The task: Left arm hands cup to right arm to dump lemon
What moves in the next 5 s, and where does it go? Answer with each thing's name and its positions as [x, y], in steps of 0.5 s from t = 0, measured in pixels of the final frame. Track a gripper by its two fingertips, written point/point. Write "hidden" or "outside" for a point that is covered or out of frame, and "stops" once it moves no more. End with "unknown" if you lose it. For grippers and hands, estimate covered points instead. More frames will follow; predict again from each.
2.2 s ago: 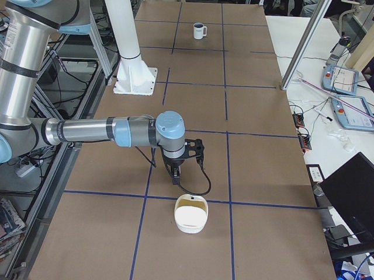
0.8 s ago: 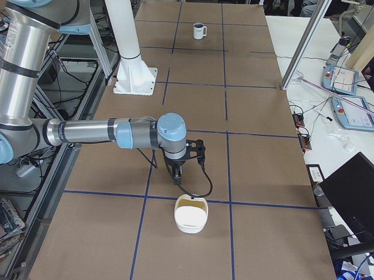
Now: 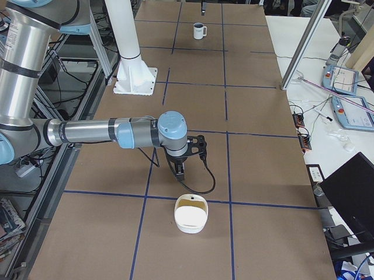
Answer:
white mug: [199, 31] [199, 31] [199, 31] [200, 31] [203, 35] [211, 43] [218, 52] [222, 61] [221, 63] [216, 65] [211, 66]
robot's left gripper: [203, 13]/[203, 17] [200, 19]/[201, 23] [198, 23]/[198, 27] [197, 26]/[197, 29] [204, 29]/[204, 30] [212, 37]/[212, 37] [214, 49]/[214, 49] [220, 56]/[220, 56] [219, 57]/[219, 58] [215, 59]/[216, 60] [209, 61]/[209, 62]
robot's right gripper: [180, 157]/[182, 177] [179, 154]/[181, 173] [179, 152]/[181, 172] [181, 151]/[183, 170] [196, 134]/[203, 152] [214, 110]/[223, 125] [222, 92]/[232, 104] [221, 78]/[229, 88] [206, 71]/[214, 79] [193, 66]/[200, 73] [193, 66]/[200, 73]

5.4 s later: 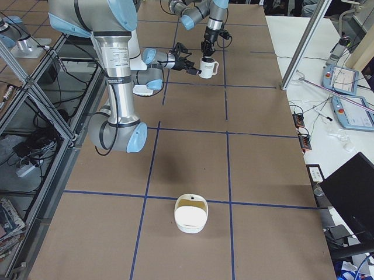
white mug: [207, 68] [204, 68] [201, 68] [200, 67] [199, 69] [200, 75] [201, 81] [203, 90] [211, 105] [217, 122] [211, 149]
robot's left gripper: [205, 62]/[205, 62] [202, 62]/[202, 62] [199, 62]/[199, 62] [197, 61]/[198, 61] [195, 58]/[197, 59] [196, 48]/[202, 52] stops
robot's right gripper: [194, 65]/[201, 72] [195, 65]/[202, 72] [195, 65]/[202, 72] [196, 66]/[202, 73] [197, 68]/[203, 75] [198, 71]/[203, 77] [200, 74]/[204, 84] [201, 89]/[203, 102] [206, 102]/[209, 116] [215, 117]/[218, 132] [215, 134]/[213, 152]

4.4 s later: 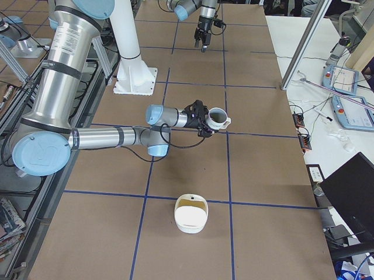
white mug: [217, 119] [212, 146] [206, 167] [201, 174] [195, 182] [198, 179] [202, 173] [207, 166] [223, 154] [242, 139] [252, 122]
robot's right gripper: [215, 115]/[218, 130] [216, 131]/[214, 149] [210, 157]/[203, 174] [208, 170]/[198, 177] [203, 182]/[193, 176] [205, 185]/[195, 173] [207, 182]/[198, 169] [214, 168]/[204, 158] [234, 152]/[221, 147] [252, 135]/[239, 136] [257, 111]/[247, 122]

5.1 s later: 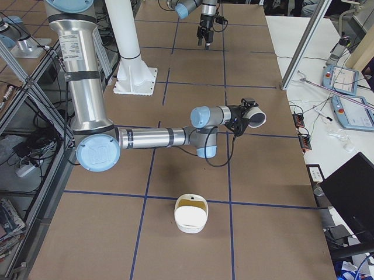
white mug: [254, 117] [241, 86] [228, 66] [213, 65] [206, 65] [204, 63] [203, 63] [203, 62] [203, 62] [203, 61] [202, 58]
robot's left gripper: [201, 46]/[208, 50] [202, 46]/[209, 49] [207, 43]/[214, 46] [211, 39]/[218, 41] [207, 43]/[213, 46] [203, 46]/[208, 50] [202, 49]/[206, 53] [201, 51]/[204, 54] [200, 53]/[203, 56] [201, 55]/[201, 55] [201, 52]/[201, 52]
robot's right gripper: [256, 103]/[249, 117] [247, 73]/[245, 88] [223, 64]/[225, 76] [209, 66]/[211, 76] [206, 64]/[208, 72] [203, 64]/[206, 71] [202, 63]/[205, 69] stops

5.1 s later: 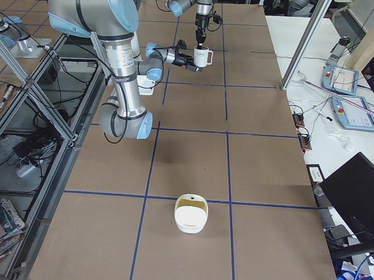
white mug: [202, 57] [204, 45] [206, 35] [206, 28] [208, 27] [207, 29] [204, 30] stops
robot's left gripper: [201, 50]/[201, 50] [206, 37]/[207, 37] [206, 29]/[206, 30] [206, 23]/[206, 23] [208, 22]/[208, 23] [204, 24]/[205, 25] [203, 25]/[203, 25] [205, 23]/[205, 25] [213, 8]/[213, 12] outside/[213, 1] outside
robot's right gripper: [199, 64]/[202, 70] [198, 65]/[201, 72] [198, 65]/[201, 73] [209, 68]/[213, 78] [218, 79]/[222, 91] [216, 85]/[220, 97] [216, 86]/[220, 100] [216, 90]/[220, 104] [215, 108]/[220, 122] [205, 133]/[209, 150] [186, 156]/[187, 174]

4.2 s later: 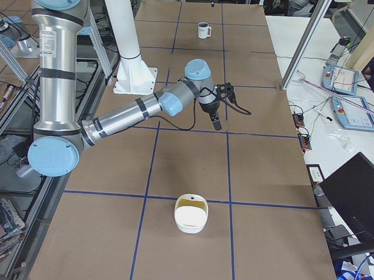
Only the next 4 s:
robot's left gripper: [215, 4]/[214, 8] outside outside outside outside outside stops
robot's right gripper: [214, 115]/[219, 130] [197, 143]/[201, 160] [183, 156]/[183, 175] [180, 153]/[179, 172] [182, 143]/[182, 162] [182, 143]/[182, 162] [180, 152]/[179, 171] [182, 156]/[180, 175] [182, 157]/[181, 176]

